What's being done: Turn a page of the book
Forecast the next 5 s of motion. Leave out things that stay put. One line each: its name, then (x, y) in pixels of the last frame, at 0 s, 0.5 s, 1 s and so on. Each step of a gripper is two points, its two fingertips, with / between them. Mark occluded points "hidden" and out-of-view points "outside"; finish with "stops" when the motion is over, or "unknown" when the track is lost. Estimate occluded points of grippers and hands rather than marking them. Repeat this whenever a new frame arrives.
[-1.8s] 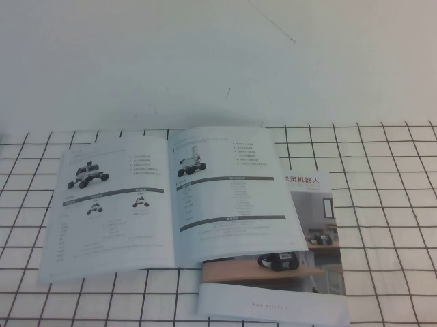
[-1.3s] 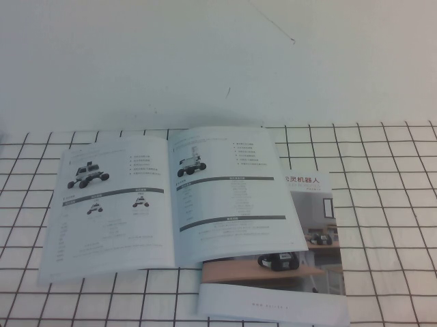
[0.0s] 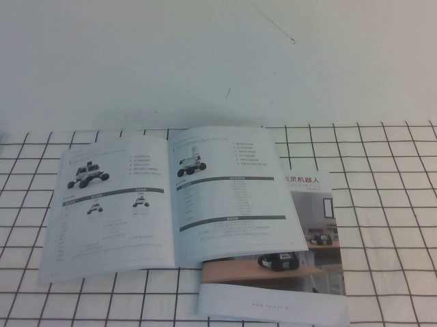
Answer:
robot's left gripper: outside outside outside (20, 170)/(20, 170) (51, 167)/(51, 167) (43, 140)/(43, 140) (49, 147)/(49, 147) (36, 127)/(36, 127) (45, 133)/(45, 133) (98, 178)/(98, 178) (124, 203)/(124, 203)
robot's right gripper: outside outside outside outside outside outside outside outside (425, 160)/(434, 160) (404, 152)/(412, 152) (354, 171)/(360, 172)

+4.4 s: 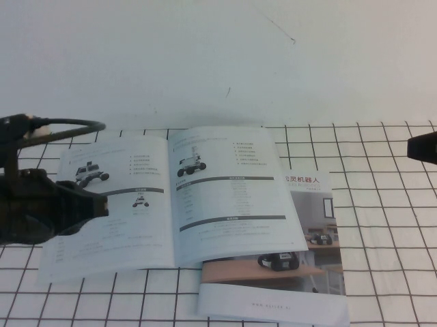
robot's left gripper: (84, 173)/(84, 173) (121, 199)/(121, 199) (128, 229)/(128, 229) (130, 231)/(130, 231) stops
robot's right gripper: (413, 149)/(421, 149) (364, 169)/(370, 170) (301, 199)/(314, 199) (290, 203)/(303, 204) (282, 208)/(295, 208) (273, 214)/(286, 214) (257, 208)/(267, 208) (280, 191)/(296, 189) (277, 206)/(293, 203) (275, 209)/(292, 205) (270, 214)/(286, 210)

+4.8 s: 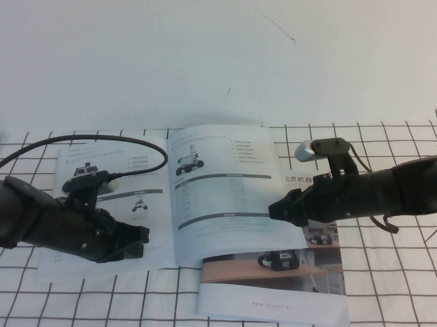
open book: (171, 202) (171, 200) (170, 199) (165, 196) (159, 191) (158, 191) (157, 189) (156, 187) (155, 185) (154, 182) (153, 179)
robot's left gripper: (130, 232)/(130, 232) (130, 232)/(130, 232) (130, 232)/(130, 232) (122, 198)/(122, 198) (133, 155)/(133, 155) (187, 229)/(187, 229) (184, 220)/(184, 220) (185, 204)/(185, 204) (185, 199)/(185, 199) (183, 199)/(183, 199) (124, 198)/(124, 198)
robot's right gripper: (272, 212)/(288, 207) (262, 211)/(277, 209) (246, 210)/(258, 208) (240, 197)/(250, 195) (227, 180)/(235, 178) (206, 181)/(215, 178) (204, 174)/(213, 171) (206, 197)/(212, 190) (248, 185)/(248, 184) (252, 229)/(252, 229) (257, 231)/(257, 231)

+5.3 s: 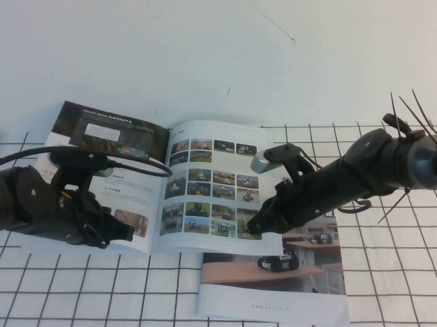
robot's left gripper: (106, 200)/(106, 200) (98, 190)/(99, 190) (47, 156)/(47, 156) outside outside outside outside outside outside outside outside
robot's right gripper: (257, 231)/(257, 231) (260, 225)/(260, 225) (271, 136)/(271, 136) (404, 34)/(404, 34) outside outside outside outside stops

